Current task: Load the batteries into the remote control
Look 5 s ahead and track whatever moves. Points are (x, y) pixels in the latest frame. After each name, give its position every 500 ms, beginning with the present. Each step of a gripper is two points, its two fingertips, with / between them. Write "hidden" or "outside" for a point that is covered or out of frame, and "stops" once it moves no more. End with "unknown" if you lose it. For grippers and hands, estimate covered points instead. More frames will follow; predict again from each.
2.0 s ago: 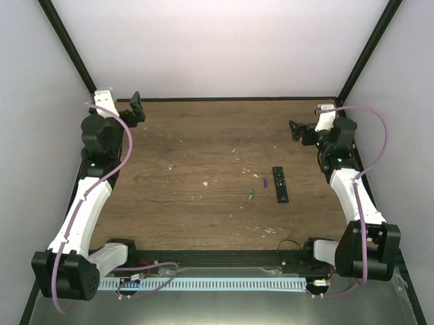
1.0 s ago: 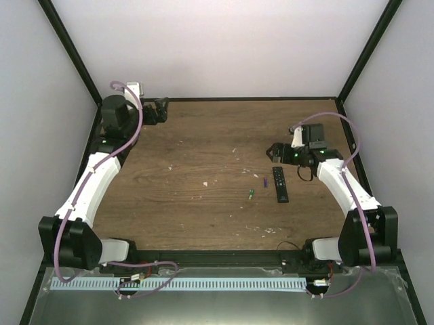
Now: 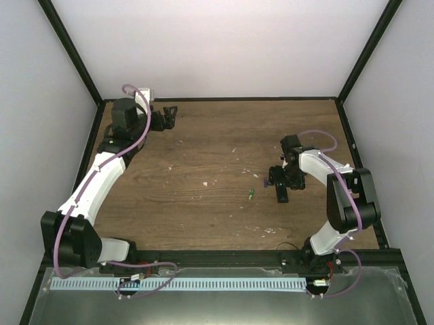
black remote control: (280, 184) (280, 184) (280, 184) (258, 152) (233, 139) (221, 138) (216, 140) (216, 139) (216, 138) (211, 144) (210, 149)
robot's left gripper: (154, 107)/(177, 108) (156, 109)/(178, 110) (159, 108)/(181, 108) (177, 113)/(196, 113) (197, 121)/(213, 122) (202, 125)/(217, 127) (207, 126)/(216, 127) (212, 126)/(215, 126) (215, 125)/(217, 126) (208, 130)/(208, 132) (208, 137)/(207, 139)
robot's right gripper: (270, 183)/(291, 187) (274, 186)/(290, 188) (277, 184)/(285, 185) (259, 156)/(266, 155) (228, 138)/(235, 136) (218, 138)/(225, 135) (212, 142)/(218, 139) (213, 140)/(220, 137) (207, 144)/(224, 134) (220, 156)/(232, 143) (217, 161)/(221, 151)

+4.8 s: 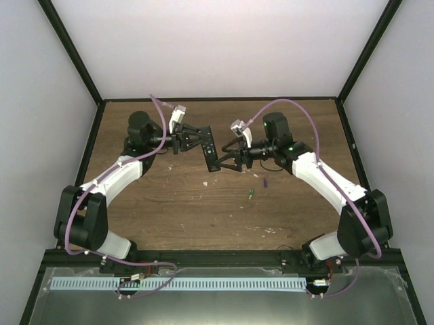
black remote control: (210, 149) (211, 150) (213, 149) (214, 147) (224, 140) (224, 136) (219, 134) (215, 134) (211, 133) stops
robot's left gripper: (208, 136)/(208, 138) (209, 137)/(208, 139) (210, 137)/(210, 138) (209, 130)/(209, 138) (185, 116)/(194, 116) (177, 120)/(186, 108) (184, 125)/(190, 110) (186, 126)/(192, 112) (188, 131)/(195, 117) (194, 132)/(199, 123) (195, 129)/(198, 125)
robot's right gripper: (218, 161)/(223, 149) (212, 166)/(214, 158) (209, 163)/(210, 160) (211, 160)/(211, 159) (227, 148)/(229, 147) (230, 138)/(232, 137) (227, 134)/(228, 132) (223, 134)/(224, 133) (221, 130)/(222, 129) stops

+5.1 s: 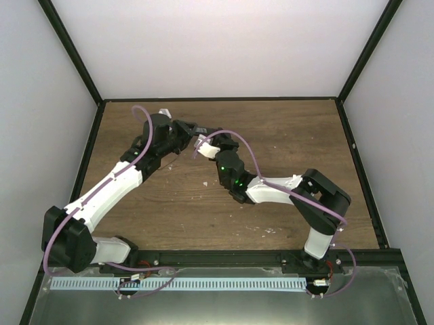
black remote control: (208, 133) (209, 134) (207, 137) (209, 148) (213, 158) (213, 158) (212, 155) (211, 152) (207, 150) (197, 142) (188, 134)
black battery cover: hidden hidden (219, 144) (221, 155) (224, 167) (224, 167) (224, 164) (223, 161) (220, 160) (223, 166) (229, 175)
robot's left gripper: (195, 129)/(197, 125) (196, 129)/(197, 127) (195, 128)/(197, 127) (204, 139)/(205, 139) (206, 145)/(207, 146) (206, 144)/(206, 145) (205, 141)/(206, 142) (202, 137)/(203, 138) (198, 136)/(199, 136) (195, 135)/(196, 135) (176, 122)/(177, 122)
robot's right gripper: (218, 130)/(219, 129) (217, 134)/(220, 130) (215, 144)/(234, 123) (223, 174)/(237, 148) (223, 176)/(230, 158) (224, 172)/(228, 162) (225, 169)/(229, 160) (224, 165)/(229, 157) (222, 164)/(226, 156) (221, 164)/(226, 155) (233, 180)/(237, 172)

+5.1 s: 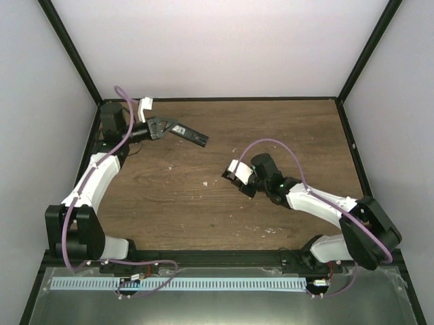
black remote control: (188, 133) (188, 133) (189, 135) (189, 136) (191, 149) (191, 150) (190, 152) (191, 154) (191, 154) (191, 155) (194, 158)
black battery cover: (229, 177) (253, 152) (269, 160) (271, 164) (271, 164) hidden hidden hidden hidden hidden (271, 164)
green battery: (251, 194) (251, 194) (251, 194) (251, 194) (251, 194) (251, 194) (251, 194) (251, 194) (248, 194) (250, 192) (243, 172)
robot's left gripper: (176, 122)/(177, 122) (176, 122)/(177, 122) (177, 123)/(177, 123) (177, 123)/(178, 123) (179, 136)/(180, 136) (179, 138)/(180, 138) (179, 140)/(180, 140) (180, 141)/(180, 141) (180, 141)/(180, 141) (180, 142)/(181, 142) (183, 144)/(184, 144)
robot's right gripper: (234, 180)/(238, 172) (255, 159)/(261, 155) (270, 168)/(277, 166) (269, 171)/(282, 167) (260, 165)/(270, 162) (250, 182)/(258, 180) (250, 189)/(257, 188) (248, 192)/(254, 191) (248, 191)/(251, 191) (249, 191)/(250, 191) (243, 172)/(243, 171)

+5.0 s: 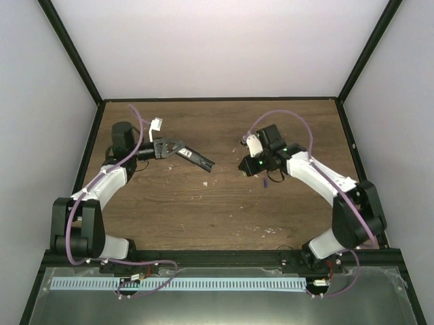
black remote control: (195, 158) (206, 162) (213, 160) (213, 159) (214, 159) (214, 158) (214, 158) (214, 161) stops
green battery: (242, 171) (231, 154) (226, 160) (224, 163) (224, 165) (224, 165) (224, 167) (224, 170) (222, 173) stops
robot's left gripper: (184, 145)/(185, 145) (196, 147)/(196, 147) (203, 146)/(203, 145) (205, 146)/(205, 145) (205, 145)/(206, 144) (206, 145)/(206, 144) (206, 144)/(206, 143) (206, 147)/(207, 146) stops
robot's right gripper: (241, 167)/(241, 167) (229, 151)/(230, 150) (224, 155)/(224, 154) (221, 159)/(222, 157) (222, 163)/(222, 162) (222, 165)/(223, 163) (222, 167)/(224, 161) (220, 156)/(225, 145) (222, 161)/(227, 157) (221, 168)/(225, 168) (220, 168)/(223, 169)

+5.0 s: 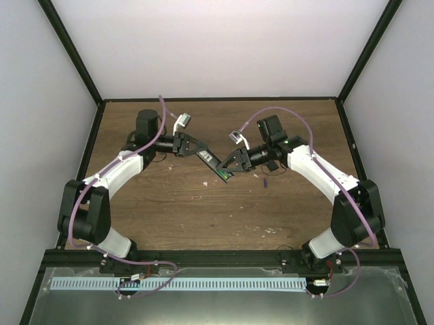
robot's right gripper: (219, 168)/(223, 169) (219, 169)/(221, 170) (219, 169)/(221, 171) (218, 168)/(220, 169) (217, 167)/(219, 168) (217, 167)/(219, 168) (218, 168)/(219, 168) (219, 170)/(220, 170) (220, 172)/(221, 172) (222, 172)/(223, 171) (239, 160)/(246, 158)

